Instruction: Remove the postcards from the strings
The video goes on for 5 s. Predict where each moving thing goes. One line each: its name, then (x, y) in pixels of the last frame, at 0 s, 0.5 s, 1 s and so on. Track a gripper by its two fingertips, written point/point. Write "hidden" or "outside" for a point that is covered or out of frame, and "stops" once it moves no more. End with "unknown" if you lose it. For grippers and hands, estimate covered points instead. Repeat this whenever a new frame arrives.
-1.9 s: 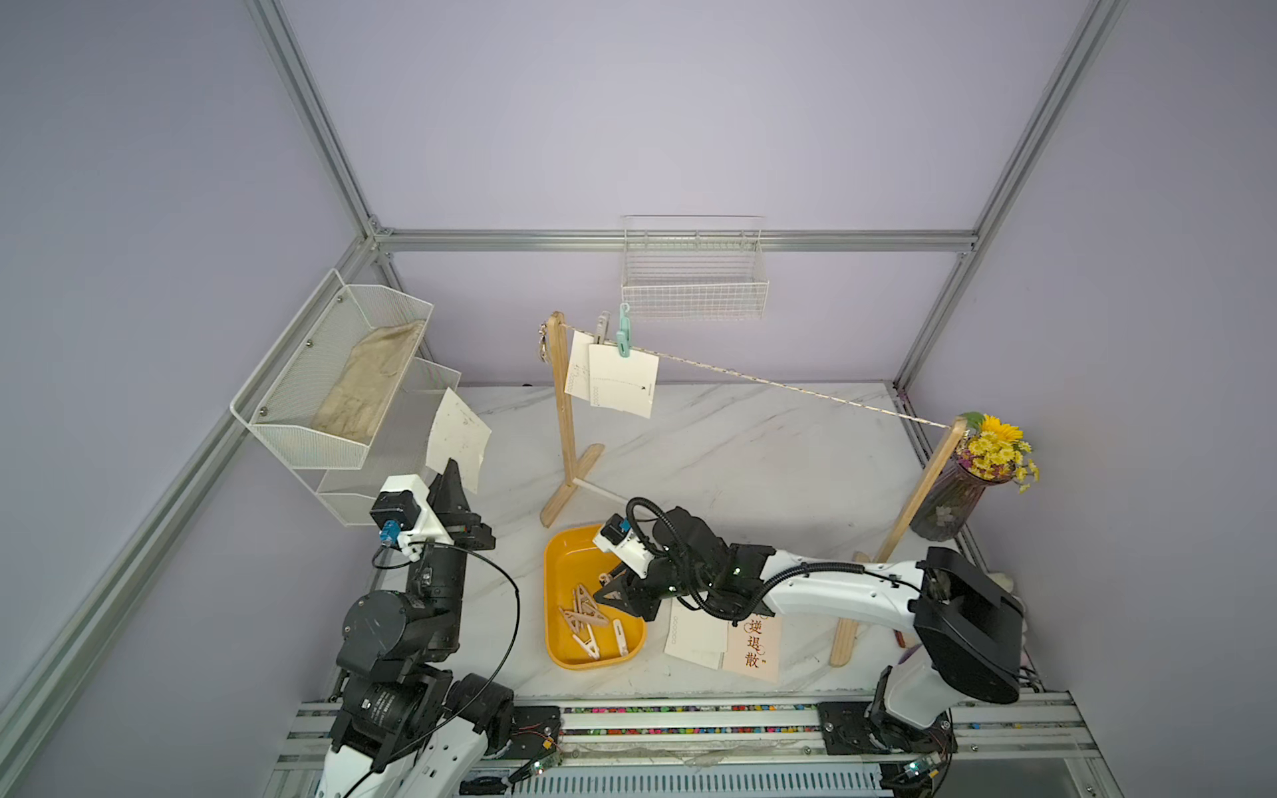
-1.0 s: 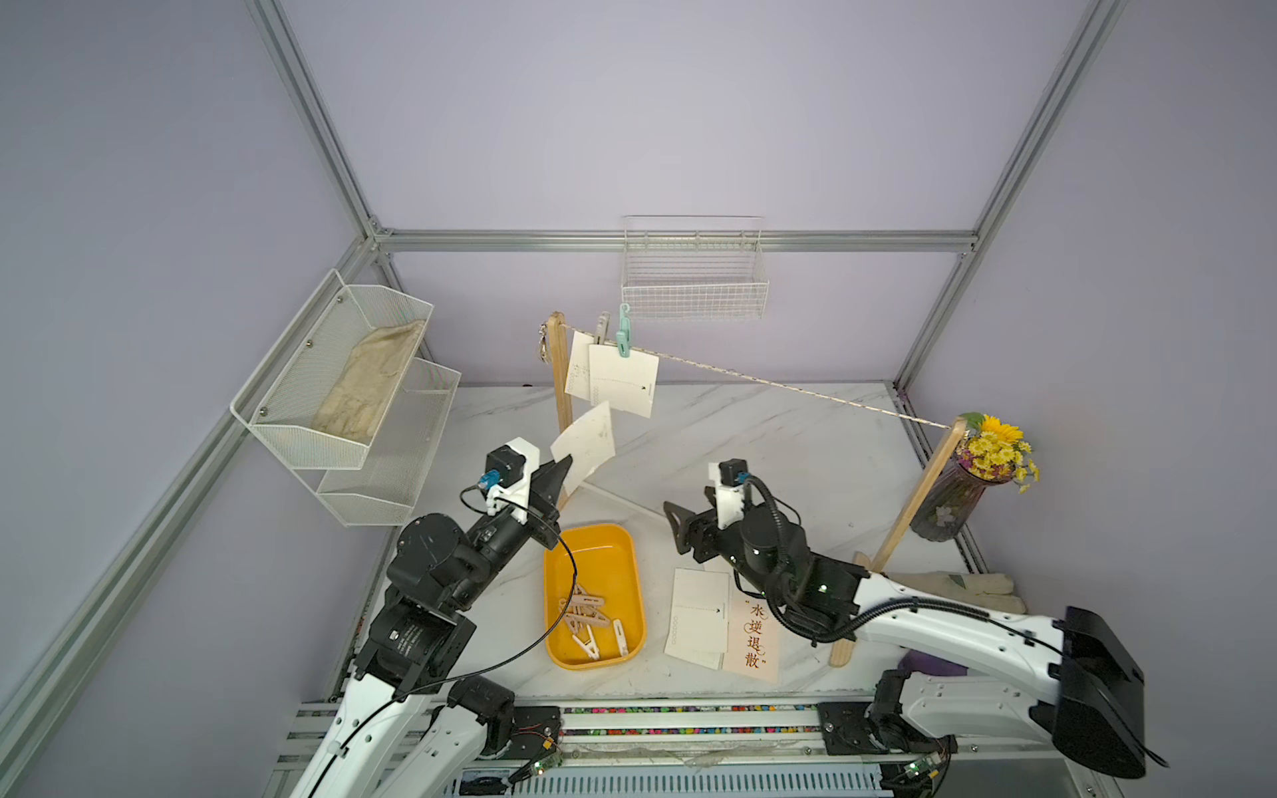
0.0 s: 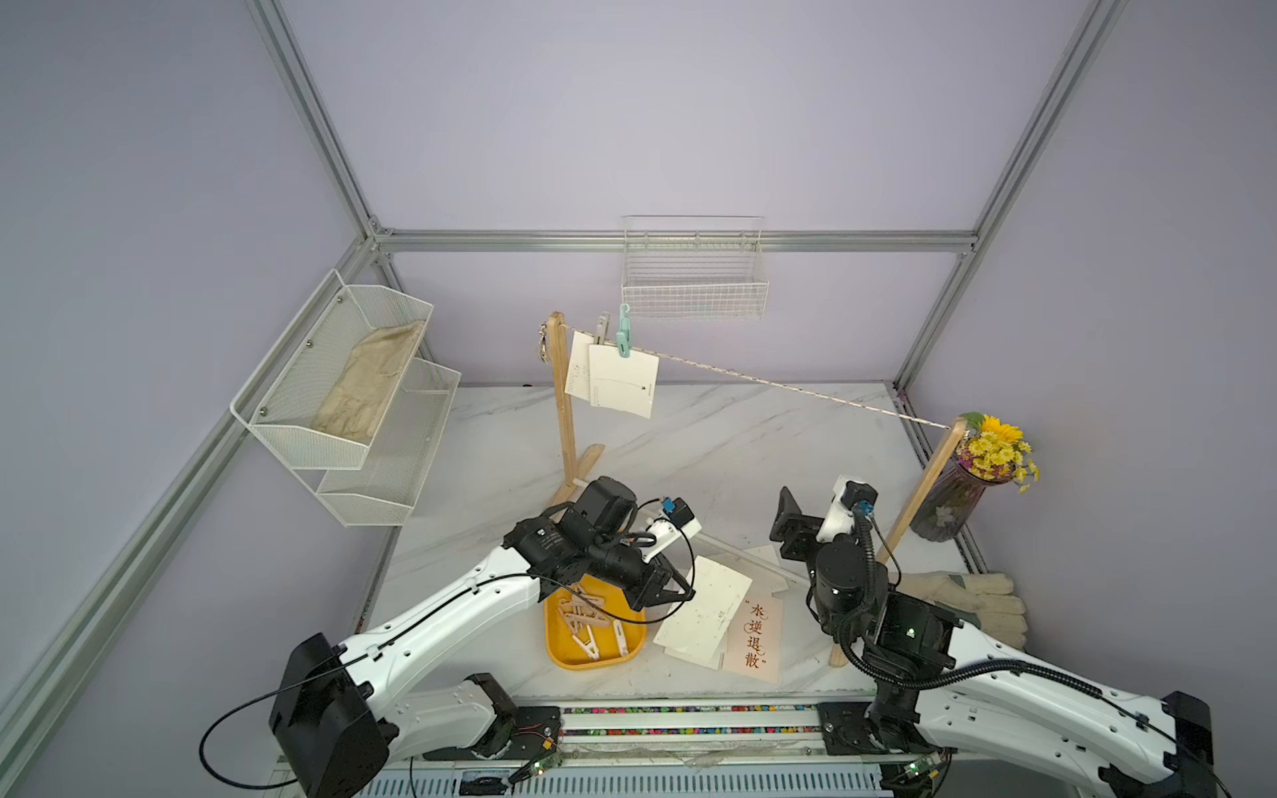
robot's left gripper: (691, 594)/(692, 596) (701, 594)/(702, 594) (691, 588)/(692, 588) (670, 589)/(683, 589) (631, 486)/(654, 502) (557, 412)/(601, 434) (566, 388)/(600, 411) (583, 372)/(607, 393) (600, 378)/(608, 387) (582, 360)/(601, 376) (595, 370)/(608, 383)
robot's right gripper: (784, 489)/(834, 498) (791, 489)/(841, 499) (792, 493)/(842, 503) (789, 494)/(838, 503) (716, 521)/(754, 492) (640, 396)/(671, 362) (646, 348)/(669, 314) (643, 348)/(663, 319) (632, 333)/(653, 307) stops

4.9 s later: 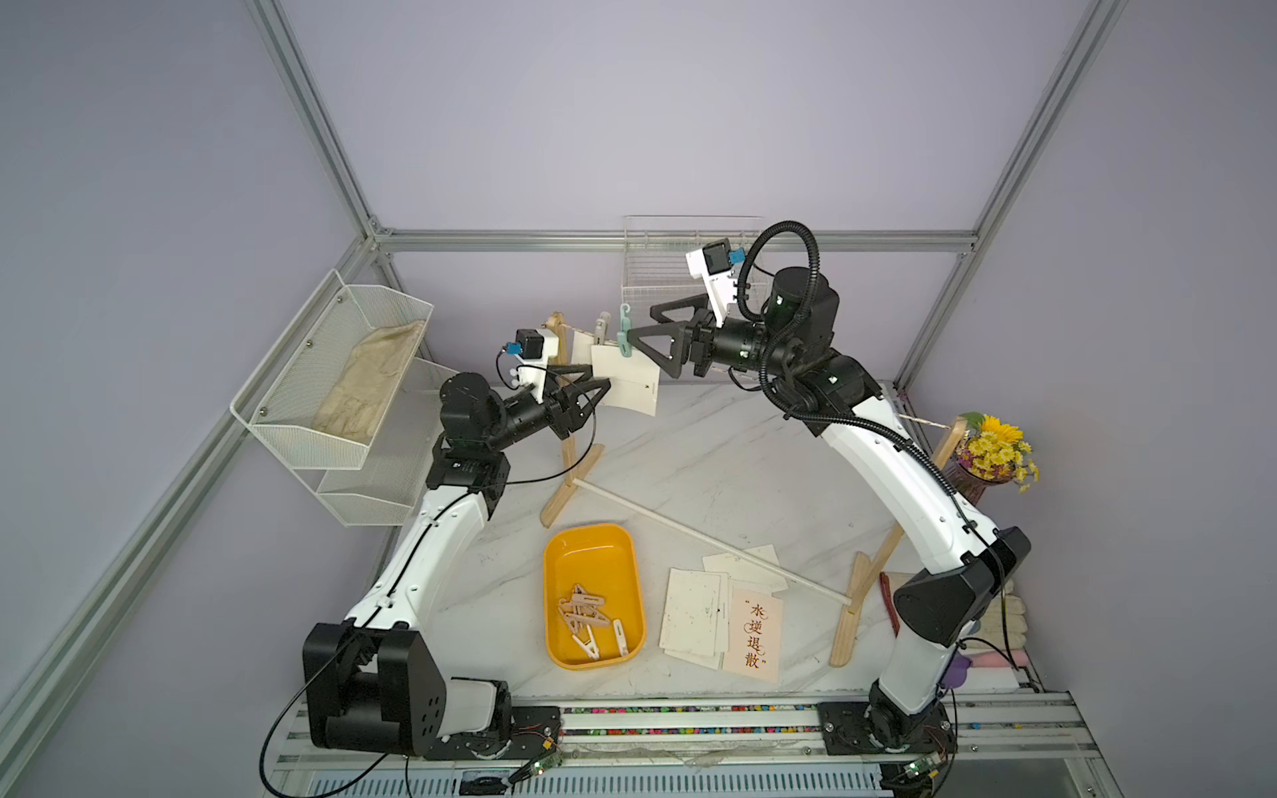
cream postcard: (626, 379) (632, 380) (635, 381) (635, 381) (635, 381) (652, 401) (706, 486) (739, 600) (722, 626) (716, 634) (716, 634)
teal clothespin: (625, 331) (626, 326) (626, 325) (626, 325) (625, 323) (649, 296) (717, 329) (778, 394) (769, 408) (721, 458) (639, 551)
robot's left gripper: (593, 370)/(608, 383) (605, 378)/(608, 382) (606, 377)/(607, 378) (606, 378)/(606, 378) (606, 378)/(606, 378) (622, 392)/(623, 393) (679, 465)/(680, 466) (720, 584)/(721, 585) (694, 599)/(703, 603) (621, 504)/(652, 523) (438, 408)/(509, 419)
robot's right gripper: (629, 335)/(651, 312) (628, 330)/(650, 306) (615, 340)/(633, 318) (616, 343)/(626, 328) (617, 330)/(622, 321) (627, 303)/(635, 294) (708, 312)/(718, 299) (769, 401)/(778, 386) (762, 412)/(772, 399) (723, 461)/(729, 449) (609, 571)/(613, 558)

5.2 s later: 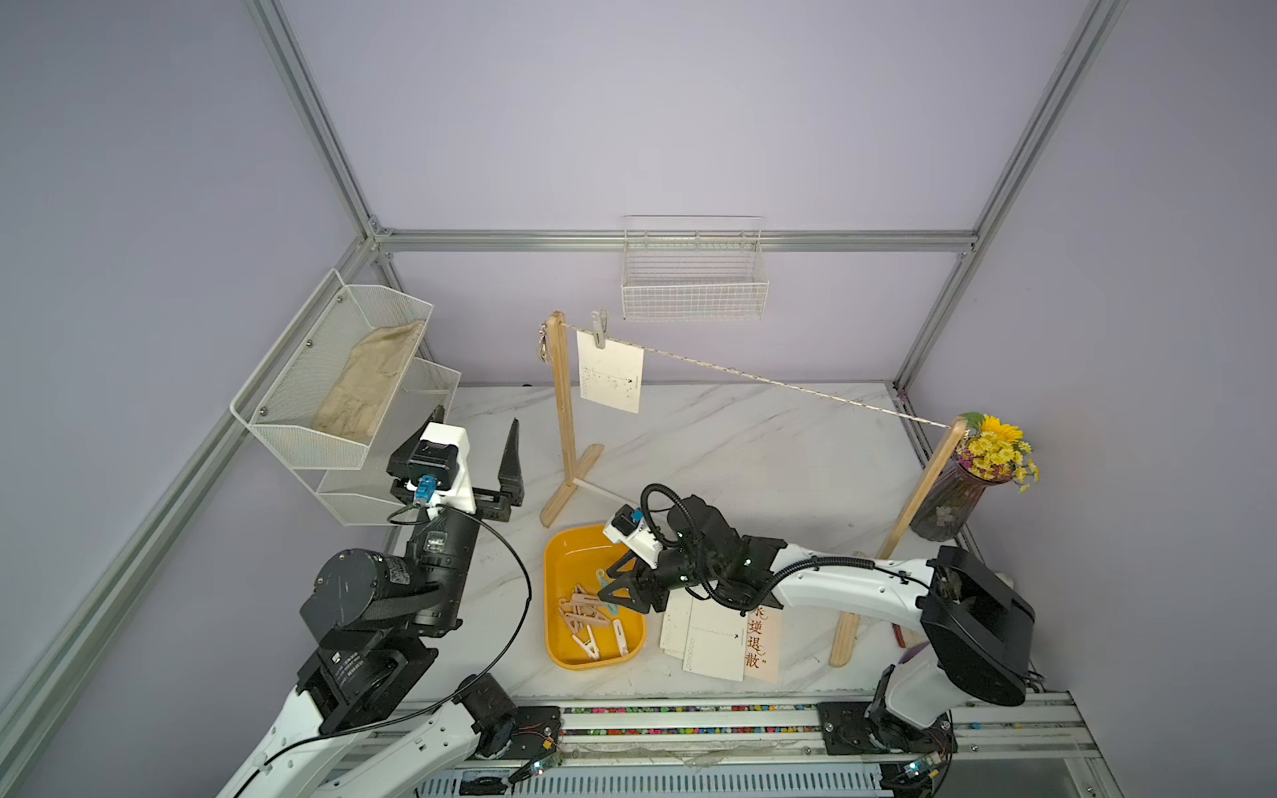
cream postcard: (611, 371) (611, 371) (611, 371) (611, 371) (611, 370) (611, 371) (613, 366) (613, 369) (614, 367) (615, 372) (641, 379)
teal clothespin: (609, 587) (595, 622) stops
grey clothespin: (599, 329) (599, 329) (599, 329) (599, 329) (599, 328) (599, 328) (601, 325) (601, 325) (602, 327) (604, 327) (632, 332)
robot's left gripper: (453, 405)/(523, 420) (501, 408)/(557, 427) (554, 400)/(605, 418) (592, 411)/(634, 432) (556, 412)/(608, 436) (538, 424)/(594, 446) (538, 435)/(593, 456) stops
robot's right gripper: (601, 594)/(609, 573) (613, 504)/(629, 477) (618, 348)/(646, 314) (610, 337)/(643, 311) (674, 404)/(691, 378) (633, 412)/(648, 396) (625, 389)/(637, 377) (638, 388)/(658, 370) (630, 371)/(642, 361) (631, 374)/(633, 373) (651, 376)/(653, 374)

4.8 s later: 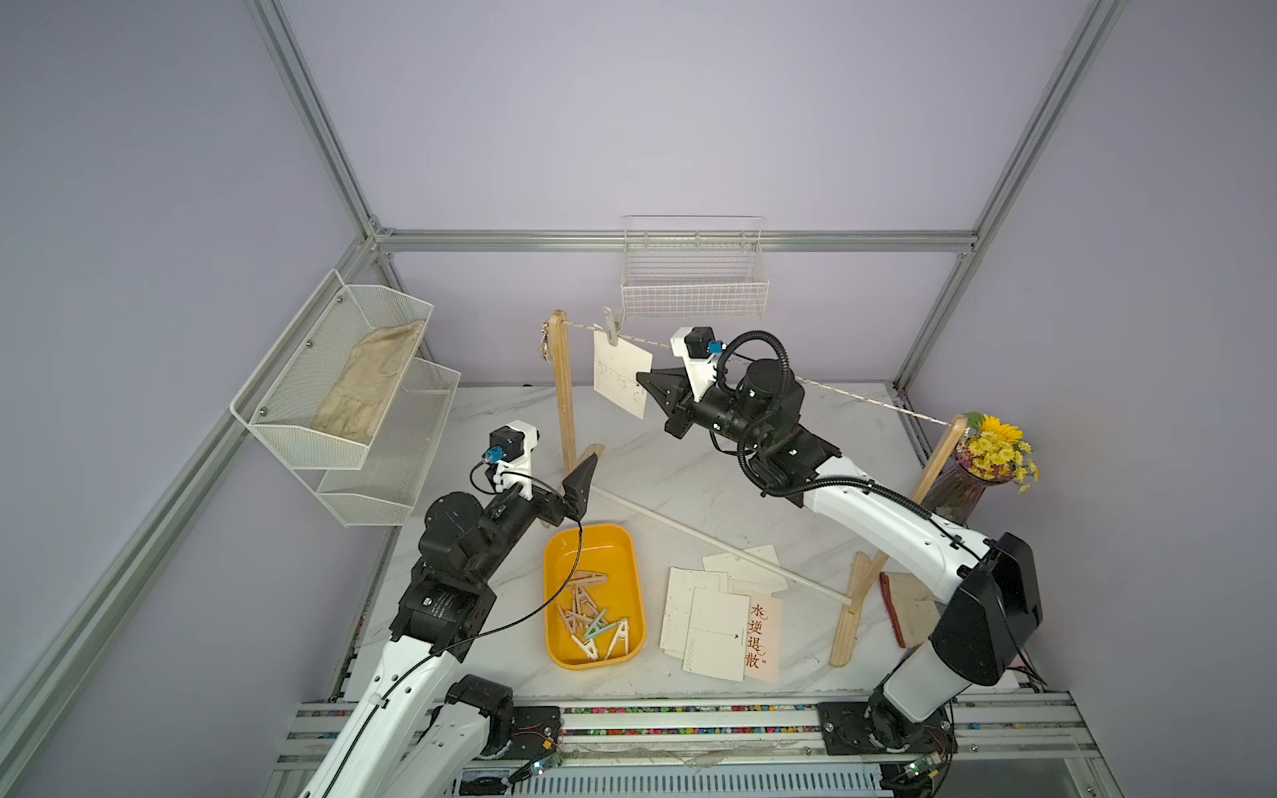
cream postcard: (623, 373) (668, 387) (726, 411) (732, 429) (749, 398) (746, 404) stops
grey clothespin: (613, 327) (660, 339) (720, 363) (746, 365) stops
robot's left gripper: (539, 434)/(594, 457) (542, 435)/(596, 458) (544, 434)/(598, 458) (566, 437)/(614, 464) (650, 408)/(675, 450) (684, 388)/(702, 433) (720, 396)/(726, 427) (725, 409)/(726, 411) stops
robot's right gripper: (639, 375)/(640, 373) (685, 389)/(687, 387) (743, 415)/(745, 414) (760, 437)/(784, 421) (758, 452)/(776, 422) (757, 387)/(793, 360) (746, 365)/(788, 340) (735, 370)/(778, 342) (738, 363)/(778, 339) (730, 365)/(751, 345) (733, 363)/(745, 349)

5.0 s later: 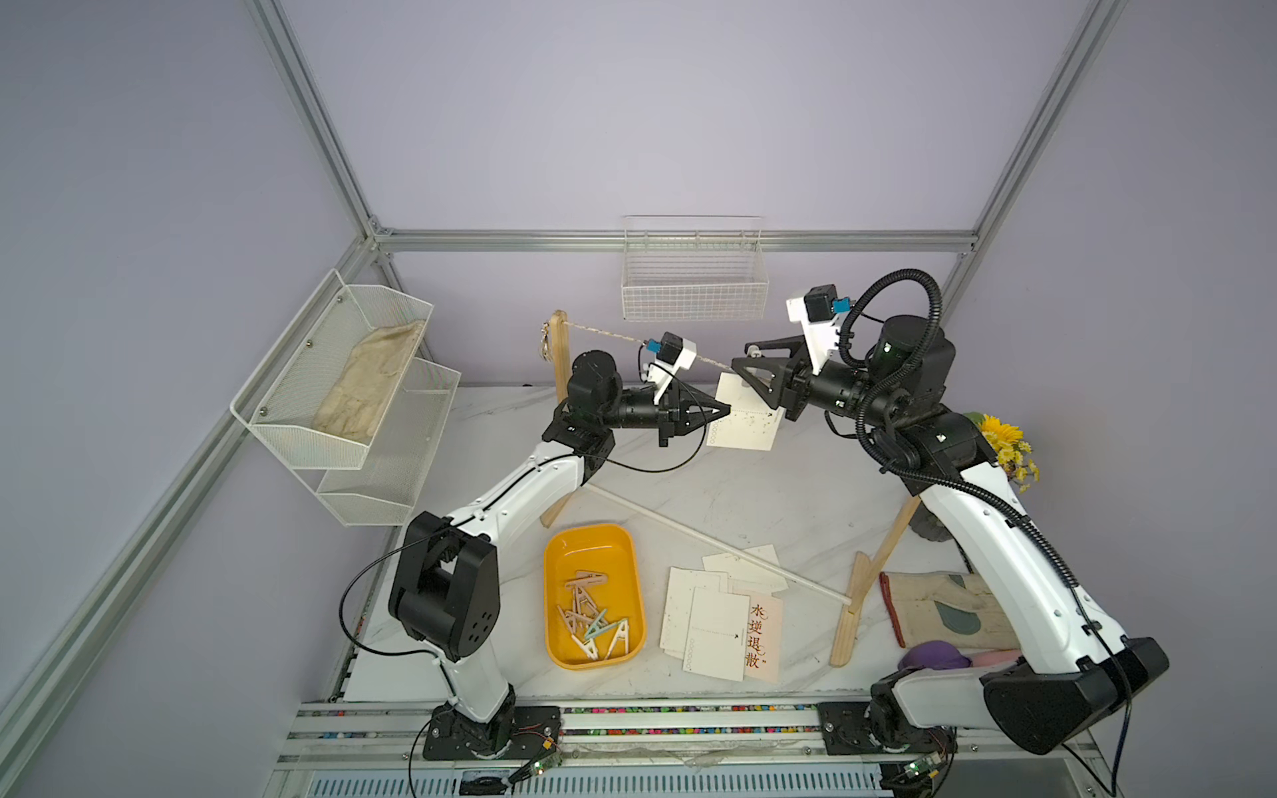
cream postcard: (746, 411) (746, 409) (742, 421) (732, 441) (688, 429) (463, 401) (481, 404) (538, 412) (644, 489) (701, 584) (698, 604)
grey clothespin: (752, 365) (754, 360) (760, 338) (776, 311) (803, 309) (668, 485) (629, 566) (611, 604) stops
robot's left gripper: (728, 408)/(728, 409) (729, 405)/(729, 406) (728, 405)/(729, 406) (713, 441)/(713, 442) (679, 440)/(680, 441) (471, 428)/(474, 429) (486, 428)/(488, 428) (531, 434)/(533, 435) (644, 474)/(645, 475) (692, 582)/(694, 582) (691, 593)/(695, 593)
robot's right gripper: (733, 363)/(745, 349) (736, 355)/(745, 345) (737, 333)/(747, 325) (762, 301)/(773, 294) (792, 289)/(803, 279) (653, 476)/(657, 463) (597, 598)/(609, 578) (658, 519)/(680, 480) (746, 513)/(774, 478) (778, 520)/(807, 485) (751, 524)/(782, 493)

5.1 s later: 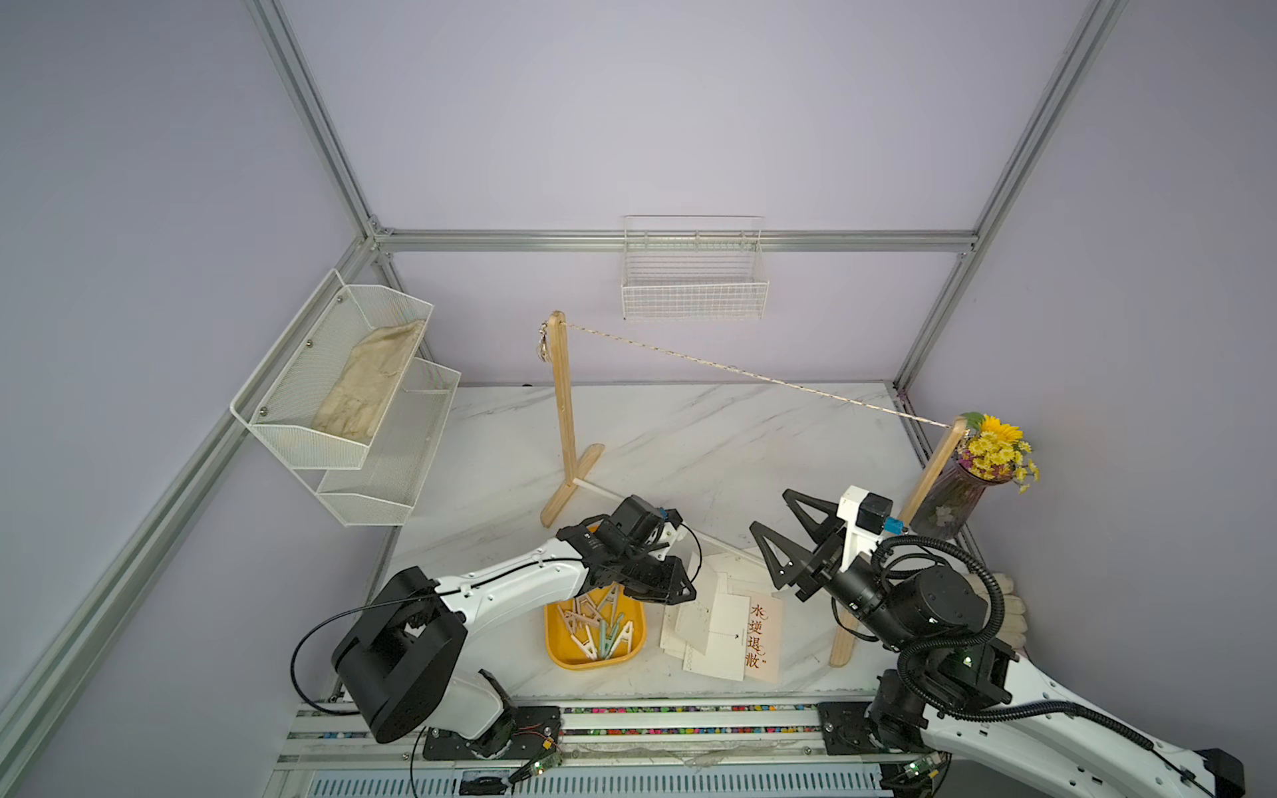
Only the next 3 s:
robot's left gripper: (686, 596)/(695, 597) (625, 497)/(672, 528) (478, 469)/(539, 468) (453, 509)/(506, 495) (464, 498)/(515, 485) stops
robot's right gripper: (751, 524)/(781, 493) (719, 511)/(772, 493) (749, 515)/(798, 500) (773, 505)/(819, 495) (791, 493)/(834, 490) stops

